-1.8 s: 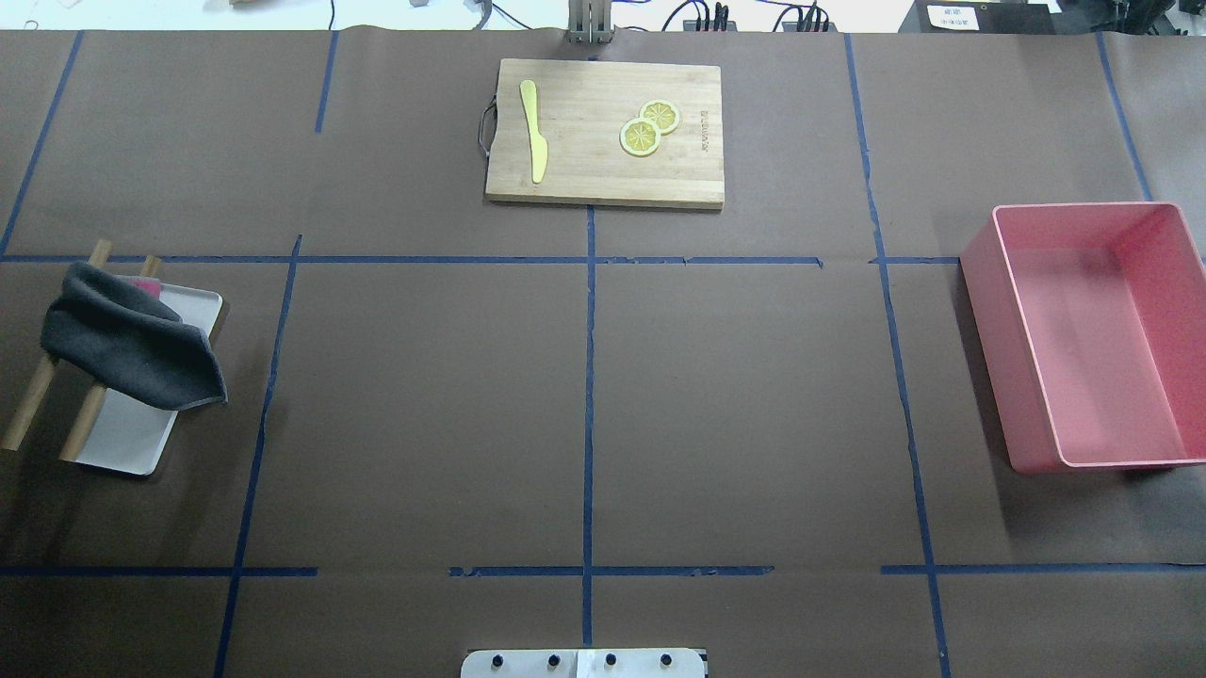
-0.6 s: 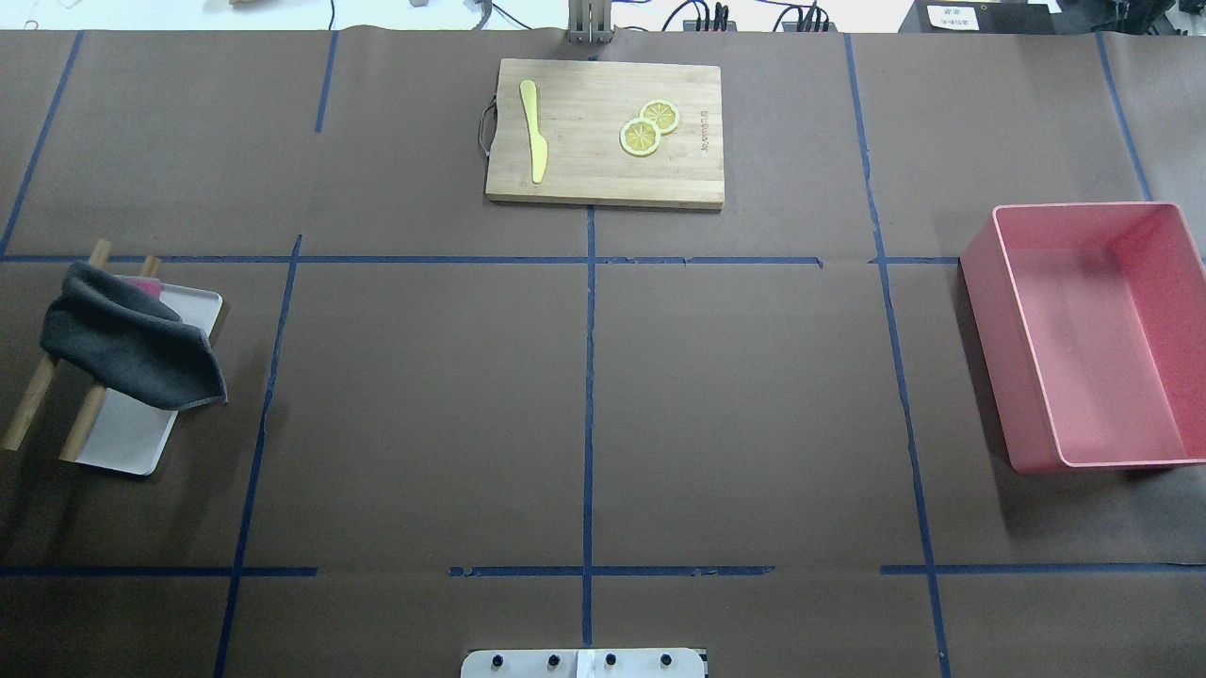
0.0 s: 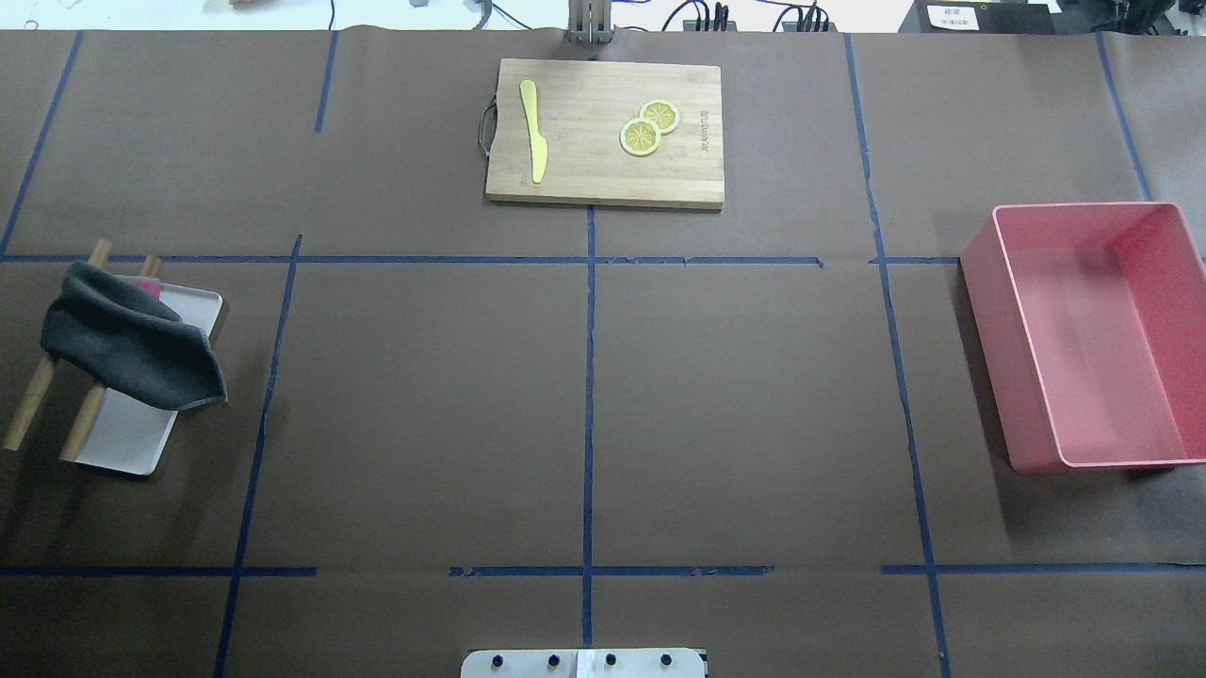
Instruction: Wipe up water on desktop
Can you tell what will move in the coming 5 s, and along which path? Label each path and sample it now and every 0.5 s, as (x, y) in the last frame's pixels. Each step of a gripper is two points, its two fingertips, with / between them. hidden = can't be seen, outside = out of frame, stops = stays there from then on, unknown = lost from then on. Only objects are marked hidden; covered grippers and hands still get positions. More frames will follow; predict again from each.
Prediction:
dark grey cloth: (132, 341) (132, 341) (132, 341) (132, 341) (132, 341) (133, 339) (144, 326) (226, 283) (421, 301) (537, 314) (574, 317)
robot's left gripper: outside outside (7, 265)/(74, 272) (40, 276)/(81, 281) (54, 282)/(91, 287) (70, 284)/(88, 287) (95, 269)/(97, 269) (196, 213)/(197, 213) (408, 232)/(410, 232) (523, 249)/(524, 248) (583, 247)/(584, 246)
robot's right gripper: outside outside outside outside outside outside outside (1142, 267)/(1192, 257) (993, 219)/(1047, 217) (806, 261)/(867, 256) (664, 340)/(731, 322)

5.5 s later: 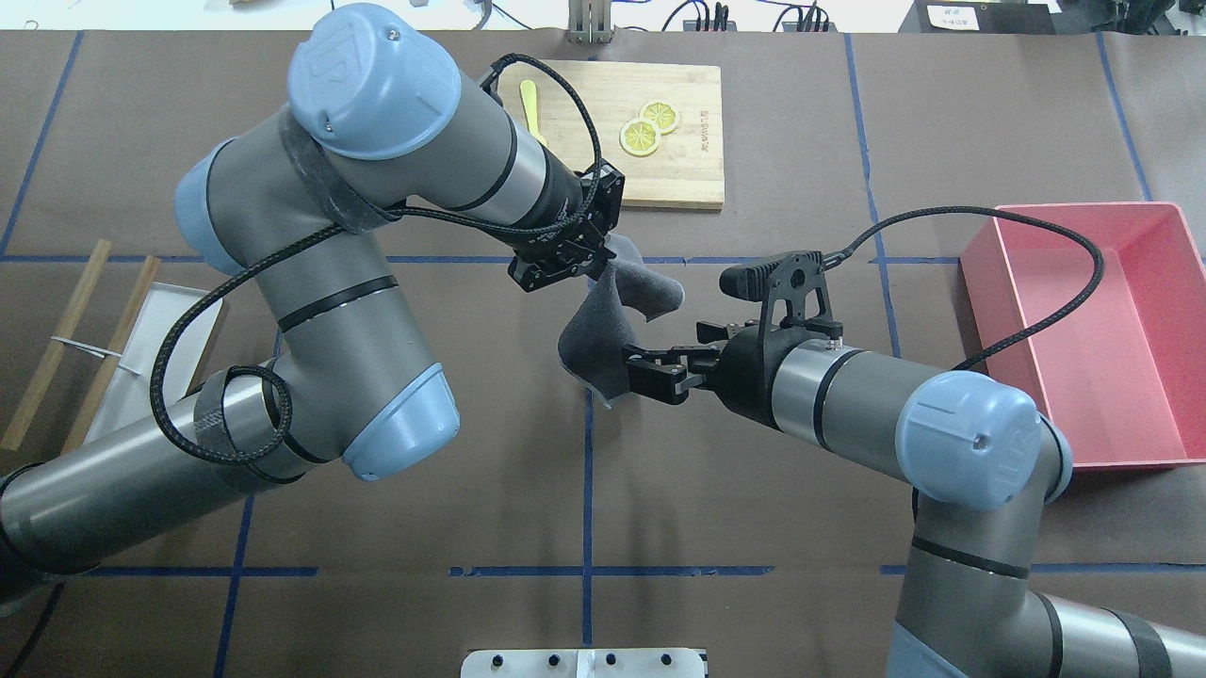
dark grey cloth: (610, 320) (622, 345) (625, 366) (626, 375) (626, 378) (627, 379) (647, 380) (695, 393) (776, 408) (823, 416) (703, 450)
robot's left gripper: (612, 259)/(614, 258) (628, 279)/(630, 278) (631, 296)/(632, 295) (635, 312)/(636, 311) (638, 315)/(640, 314) (636, 317)/(639, 313) (579, 314)/(626, 265) (440, 246)/(500, 195) (372, 190)/(434, 148) (297, 136)/(362, 107) (170, 122)/(240, 109)
robot's right gripper: (610, 351)/(679, 329) (603, 341)/(675, 314) (603, 345)/(675, 317) (605, 349)/(672, 321) (617, 351)/(646, 339) (630, 356)/(634, 354) (643, 355)/(647, 353) (687, 381)/(690, 381) (793, 368)/(796, 368) (847, 377)/(851, 377) (686, 397)/(690, 398)

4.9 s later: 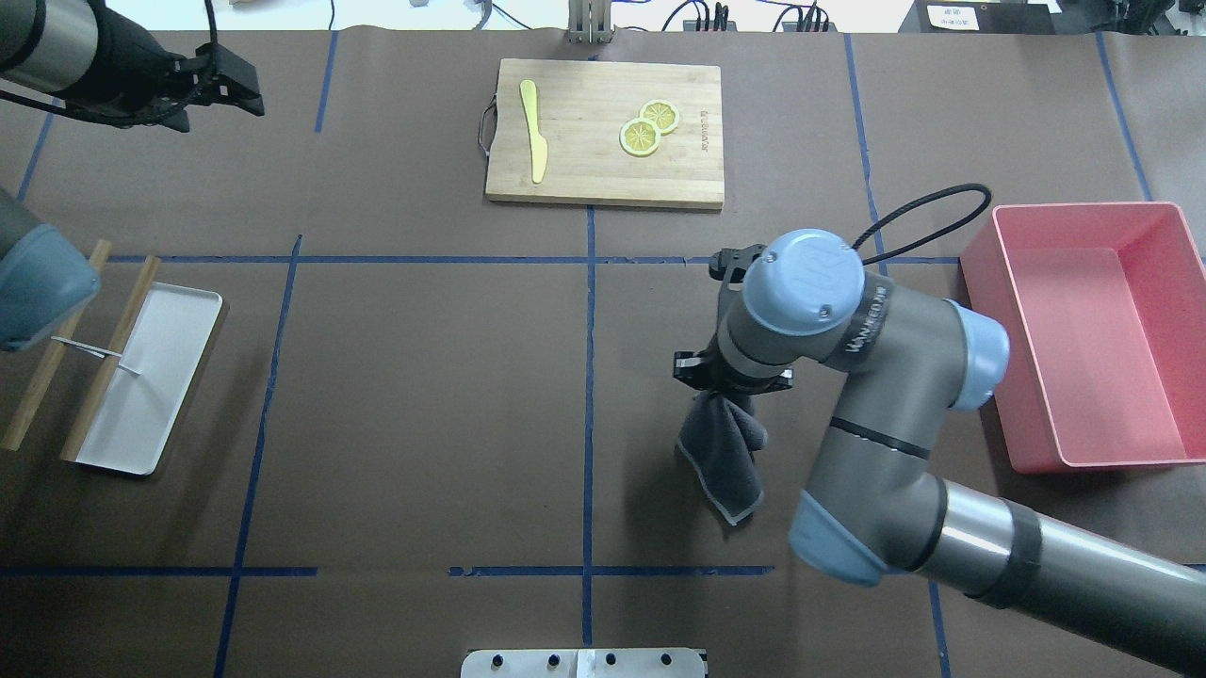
dark grey cloth: (722, 448) (662, 443) (764, 421) (809, 422) (716, 433) (639, 429) (682, 418) (807, 381) (959, 305) (1118, 294) (1161, 300)
robot's left gripper: (189, 121)/(257, 107) (79, 141)/(153, 142) (1, 134)/(91, 144) outside/(5, 149) outside outside outside stops
robot's right gripper: (707, 394)/(711, 394) (644, 398)/(648, 398) (773, 366)/(777, 367) (831, 372)/(834, 372) (703, 384)/(706, 384) (610, 380)/(614, 380) (698, 375)/(702, 375) (802, 345)/(806, 345) (948, 274)/(953, 274) (1156, 280)/(1161, 279) (1186, 293)/(1191, 292)

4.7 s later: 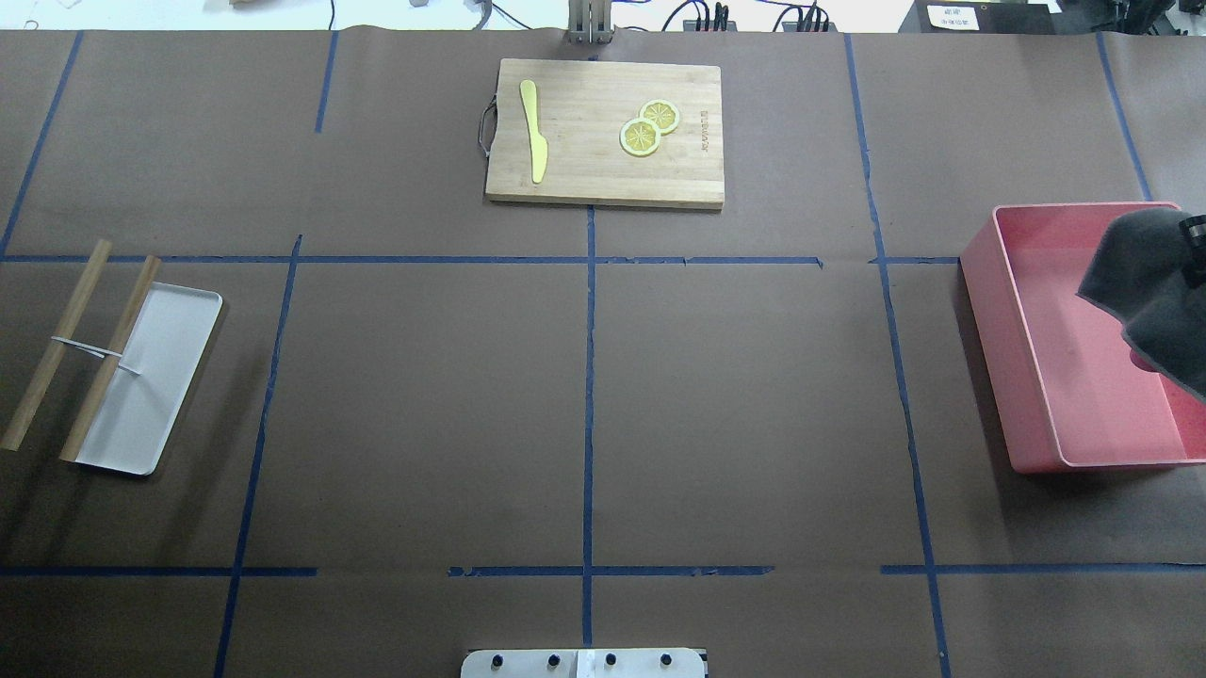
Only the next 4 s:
dark grey cloth: (1155, 298) (1163, 301) (1103, 342) (1085, 354) stops
robot's right gripper: (1180, 287)/(1185, 287) (1182, 292)/(1189, 291) (1160, 281)/outside outside outside outside outside stops

